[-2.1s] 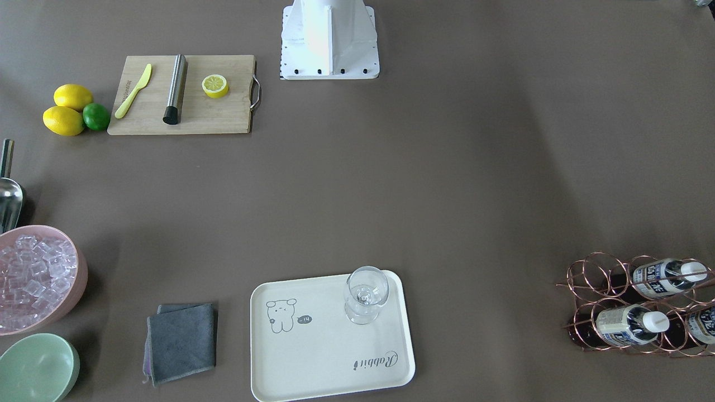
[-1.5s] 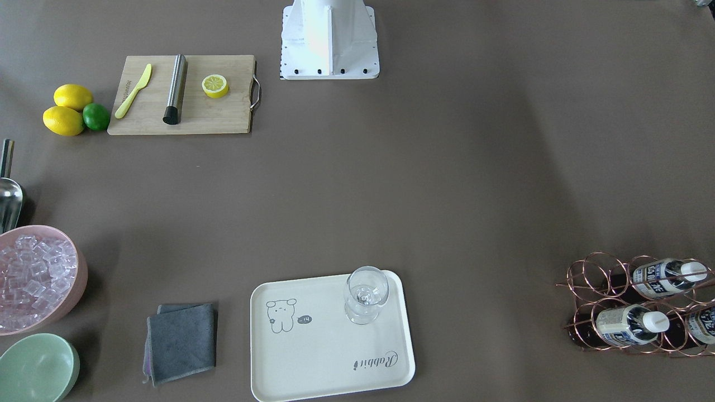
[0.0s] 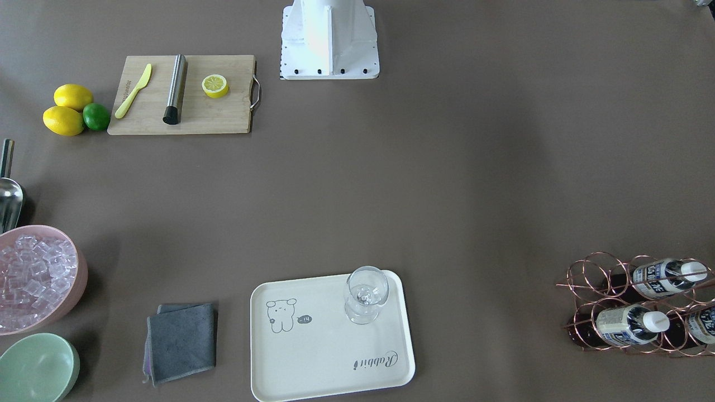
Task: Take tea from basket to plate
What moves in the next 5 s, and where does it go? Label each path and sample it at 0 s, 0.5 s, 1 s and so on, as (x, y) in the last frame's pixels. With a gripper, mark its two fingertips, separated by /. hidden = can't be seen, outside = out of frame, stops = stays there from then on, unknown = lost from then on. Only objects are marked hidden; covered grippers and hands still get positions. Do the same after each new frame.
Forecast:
copper wire basket: (650, 304) (650, 304) (650, 304) (650, 304) (650, 304) (650, 304) (650, 304) (650, 303) (652, 286) (653, 270) (610, 232)
tea bottle with white cap: (619, 326) (619, 326) (619, 326) (619, 326) (619, 326) (619, 326) (619, 326) (619, 325) (621, 310) (623, 294) (581, 257)
tea bottle with white cap: (656, 279) (656, 279) (656, 279) (656, 279) (656, 279) (656, 279) (656, 279) (656, 278) (660, 262) (664, 245) (620, 206)
tea bottle with white cap: (702, 327) (702, 327) (702, 327) (702, 327) (702, 327) (702, 327) (702, 327) (702, 326) (703, 311) (705, 296) (665, 255)

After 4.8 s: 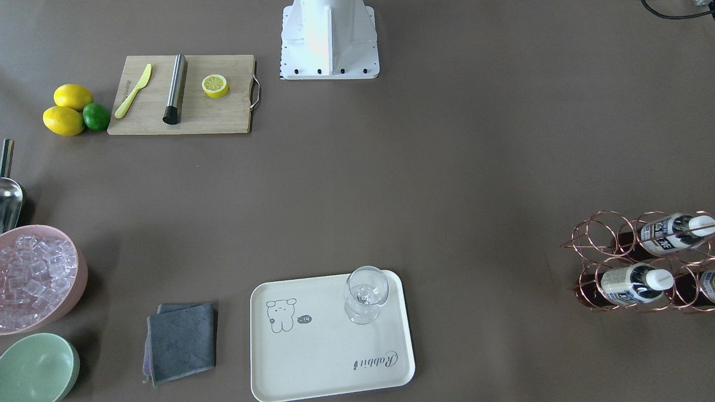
copper wire basket: (654, 260) (546, 189) (451, 152) (356, 116) (339, 119) (343, 127) (351, 131) (353, 132) (354, 132) stops
tea bottle with white cap: (624, 285) (515, 216) (415, 176) (316, 139) (298, 142) (304, 151) (313, 157) (314, 159) stops
tea bottle with white cap: (666, 236) (552, 162) (454, 129) (357, 99) (338, 102) (342, 111) (349, 115) (351, 117) stops
tea bottle with white cap: (706, 287) (605, 206) (503, 170) (402, 137) (383, 139) (387, 145) (395, 147) (396, 149) stops
robot's left gripper: outside (629, 139)/(635, 150) (443, 88)/(446, 98) (350, 60)/(351, 69) (342, 62)/(343, 70) (349, 83)/(350, 91) (349, 96)/(350, 104) (347, 93)/(349, 102) (352, 82)/(354, 90) (352, 97)/(354, 105) (352, 94)/(354, 102)
robot's right gripper: outside outside outside outside outside outside outside outside outside outside (52, 174)/(11, 205)

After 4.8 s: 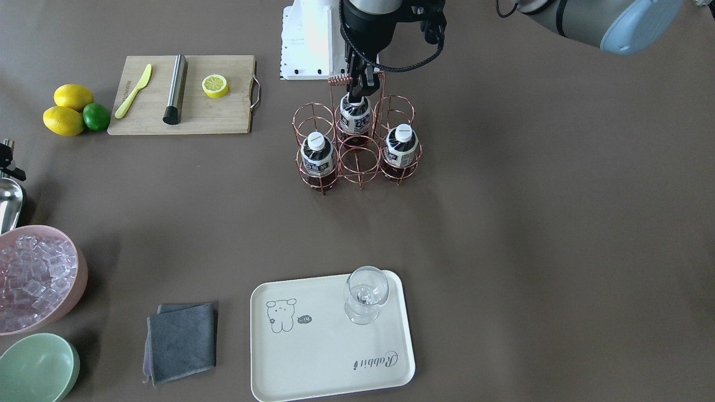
robot's right gripper: (23, 178)/outside (92, 162)/(54, 198) (161, 149)/(130, 187) (224, 125)/(197, 166) (284, 89)/(260, 132) (307, 98)/(281, 138) (322, 115)/(294, 151) (329, 114)/(301, 150) (334, 106)/(306, 140) (330, 106)/(302, 138) (319, 117)/(290, 148)

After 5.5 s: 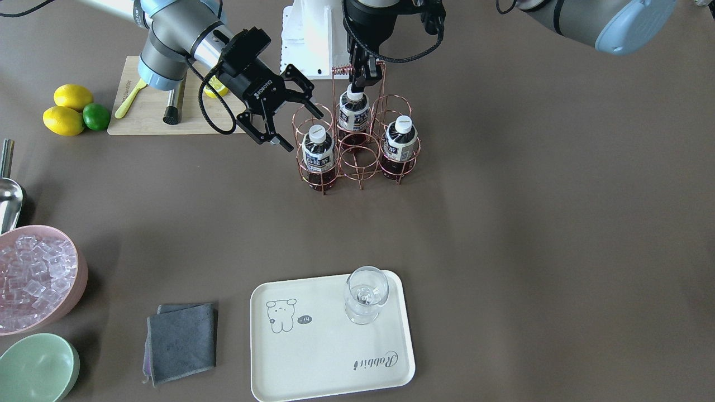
copper wire basket: (357, 134) (357, 134) (357, 134) (357, 134) (357, 134) (357, 134) (357, 134) (357, 134) (356, 134) (411, 141) (484, 150)
tea bottle with white cap: (320, 156) (320, 156) (320, 156) (320, 156) (319, 156) (316, 153) (309, 151) (295, 151) (281, 152) (260, 188) (237, 238)
tea bottle with white cap: (354, 116) (354, 116) (354, 116) (354, 116) (354, 116) (354, 116) (354, 116) (354, 116) (353, 116) (408, 122) (484, 129)
tea bottle with white cap: (399, 146) (399, 146) (399, 146) (399, 146) (399, 146) (399, 146) (399, 146) (399, 147) (399, 147) (456, 160) (535, 177)
robot's left gripper: (353, 86)/(356, 95) (353, 87)/(356, 95) (353, 87)/(356, 96) (353, 87)/(356, 96) (353, 87)/(355, 96) (353, 87)/(355, 96) (353, 87)/(355, 96) (353, 87)/(355, 95) (354, 84)/(356, 93) (391, 73)/(394, 82) (507, 78)/(511, 88)
robot's right gripper: (321, 119)/(294, 149) (327, 116)/(302, 145) (325, 124)/(307, 145) (329, 126)/(311, 146) (332, 127)/(316, 144) (329, 128)/(318, 140) (320, 124)/(308, 137) (311, 111)/(298, 125) (285, 118)/(270, 133) (262, 160)/(246, 174) (228, 220)/(209, 233)

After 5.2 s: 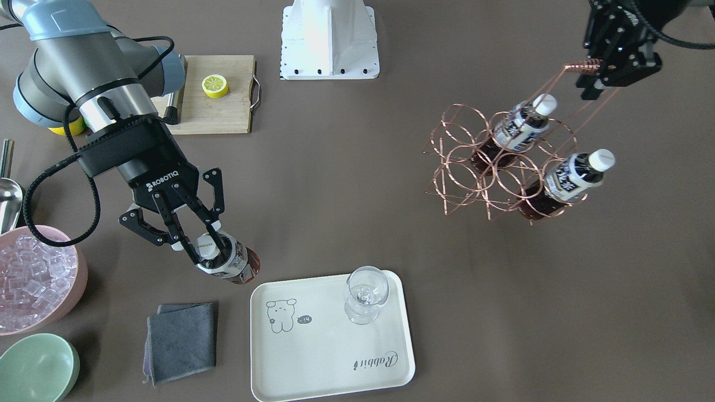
copper wire basket: (514, 154) (569, 190) (625, 226) (662, 258) (665, 282) (668, 306) (668, 300) (668, 292) (665, 291) stops
tea bottle with white cap: (228, 258) (244, 282) (261, 306) (273, 321) (278, 320) (282, 319) stops
tea bottle with white cap: (514, 132) (575, 169) (635, 205) (677, 237) (680, 259) (684, 280) (684, 276) (684, 270) (679, 269) stops
tea bottle with white cap: (566, 184) (618, 222) (670, 260) (704, 292) (706, 315) (708, 337) (707, 331) (705, 323) (703, 319) stops
robot's left gripper: (579, 86)/(584, 96) outside outside outside outside outside outside outside outside outside outside
robot's right gripper: (222, 247)/(202, 259) (229, 304)/(207, 314) (256, 317)/(235, 325) (269, 315)/(249, 322) (278, 307)/(258, 313) (287, 299)/(259, 307) (299, 281)/(243, 300) (281, 265)/(225, 288) (232, 247)/(180, 272) (181, 240)/(134, 262) (123, 236)/(77, 248)

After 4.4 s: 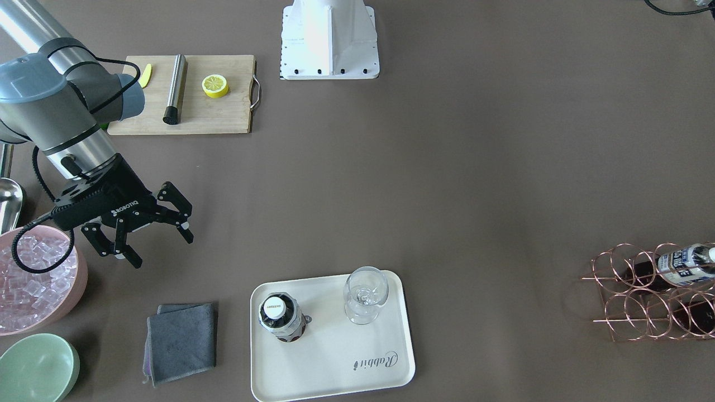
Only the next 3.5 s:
robot's right gripper: (191, 241)/(144, 264) (135, 237)/(90, 251) (69, 231)/(20, 239) outside outside outside outside outside

